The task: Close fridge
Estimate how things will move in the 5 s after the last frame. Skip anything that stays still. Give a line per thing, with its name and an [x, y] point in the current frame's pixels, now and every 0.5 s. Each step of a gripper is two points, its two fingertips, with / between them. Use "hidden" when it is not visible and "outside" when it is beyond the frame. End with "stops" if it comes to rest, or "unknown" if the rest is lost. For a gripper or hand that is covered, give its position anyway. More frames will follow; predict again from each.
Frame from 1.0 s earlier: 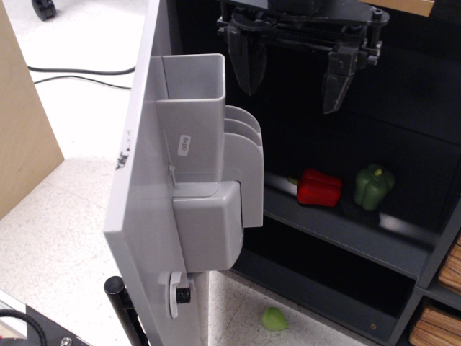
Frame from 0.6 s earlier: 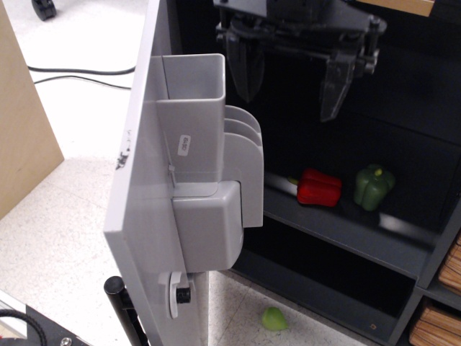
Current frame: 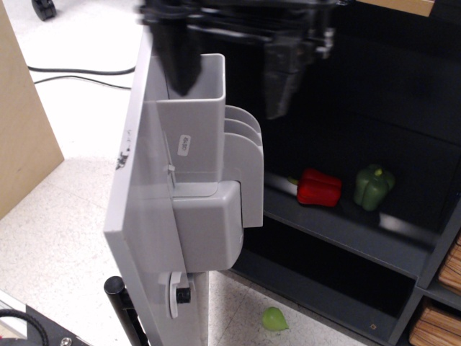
gray toy fridge door: [175, 185] [175, 185] [175, 185] [230, 187] [292, 180] [302, 167] [304, 164] [305, 162] [305, 159] [307, 154] [308, 150]
black robot gripper: [182, 95]/[274, 118] [103, 136]/[200, 160] [83, 175]/[180, 190] [202, 179]/[297, 182] [328, 138]/[425, 137] [311, 75]/[415, 68] [272, 174]/[353, 195] [301, 181]/[373, 203] [331, 187]/[393, 211] [365, 177]/[432, 199] [377, 165]/[441, 186]

